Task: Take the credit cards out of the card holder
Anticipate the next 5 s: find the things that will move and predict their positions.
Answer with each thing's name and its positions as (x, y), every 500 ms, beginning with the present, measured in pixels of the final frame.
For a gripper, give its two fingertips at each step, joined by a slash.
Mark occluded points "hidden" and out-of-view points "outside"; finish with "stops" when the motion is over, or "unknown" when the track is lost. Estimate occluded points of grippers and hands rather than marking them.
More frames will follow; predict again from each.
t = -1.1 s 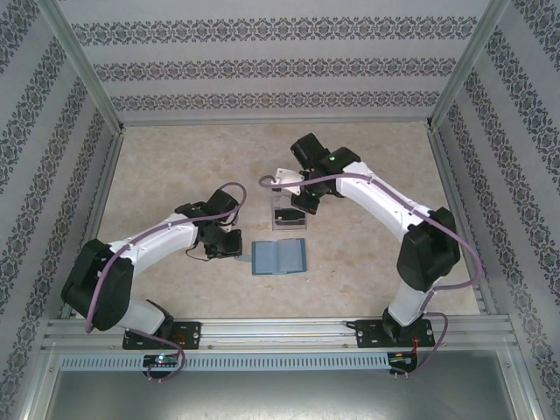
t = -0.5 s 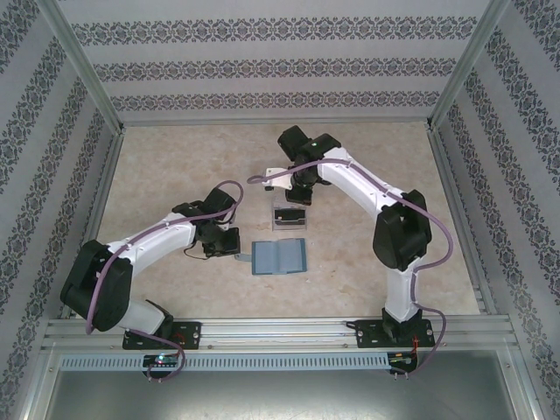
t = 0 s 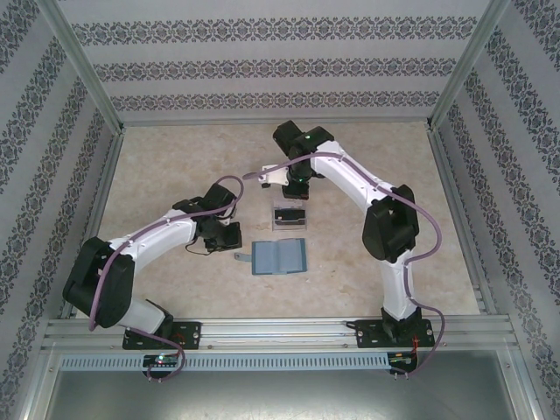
robot's left gripper: (236, 246)/(238, 245) (234, 244)/(236, 243) (233, 243)/(236, 243) (232, 242)/(235, 242) (215, 230)/(239, 227) (173, 210)/(204, 206) (148, 212)/(178, 205) (159, 198)/(189, 195) stops
robot's right gripper: (290, 195)/(290, 195) (290, 196)/(290, 196) (291, 200)/(291, 200) (293, 193)/(293, 186) (307, 201)/(318, 174) (346, 205)/(373, 190) (360, 194)/(390, 193) (365, 192)/(395, 193) stops

